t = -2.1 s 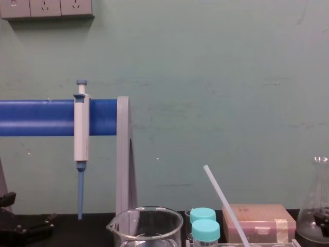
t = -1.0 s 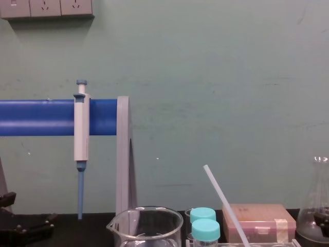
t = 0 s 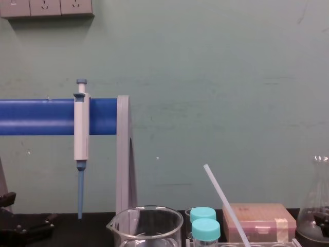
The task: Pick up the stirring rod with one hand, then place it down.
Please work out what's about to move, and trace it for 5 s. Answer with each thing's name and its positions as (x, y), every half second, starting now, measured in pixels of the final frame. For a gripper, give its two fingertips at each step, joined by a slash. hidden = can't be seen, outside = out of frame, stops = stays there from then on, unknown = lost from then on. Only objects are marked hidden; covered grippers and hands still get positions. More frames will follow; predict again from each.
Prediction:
white plastic stirring rod: (236, 223) (236, 223) (236, 223) (236, 223) (236, 223) (236, 223) (236, 223) (239, 222) (243, 198) (260, 148) (267, 97)
right black gripper: (316, 218)/(328, 207) (297, 171)/(328, 159) (231, 151)/(260, 146) (200, 176)/(227, 167) (197, 192)/(224, 182) (199, 193)/(223, 184) (204, 191)/(219, 185) (211, 189)/(215, 187) (220, 159)/(224, 157) (244, 103)/(248, 102) (256, 52)/(260, 52)

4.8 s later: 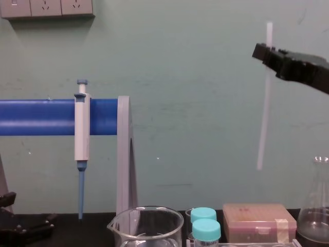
white plastic stirring rod: (267, 96) (267, 99) (266, 101) (266, 103) (265, 104) (265, 105) (265, 106) (264, 108) (261, 125) (255, 155) (253, 169)
right black gripper: (257, 51)/(261, 50) (255, 54)/(259, 54) (254, 58)/(258, 57) (253, 59)/(257, 58) (253, 60)/(257, 59) (252, 61)/(256, 59) (251, 62)/(256, 61) (251, 64)/(255, 63) (245, 80)/(249, 79) (237, 108)/(241, 107) (236, 122)/(240, 120)

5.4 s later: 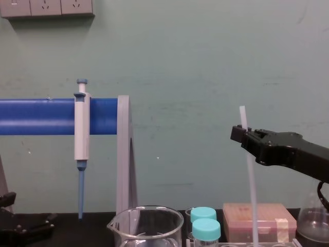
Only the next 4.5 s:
white plastic stirring rod: (251, 180) (250, 194) (248, 208) (247, 210) (246, 212) (242, 215) (240, 219) (239, 222) stops
right black gripper: (234, 133)/(239, 131) (232, 150)/(236, 148) (230, 166)/(234, 164) (230, 169)/(234, 167) (228, 169)/(235, 166) (222, 169)/(238, 164) (220, 168)/(246, 161) (245, 178)/(265, 170) (297, 200)/(294, 193) (297, 201)/(294, 195)

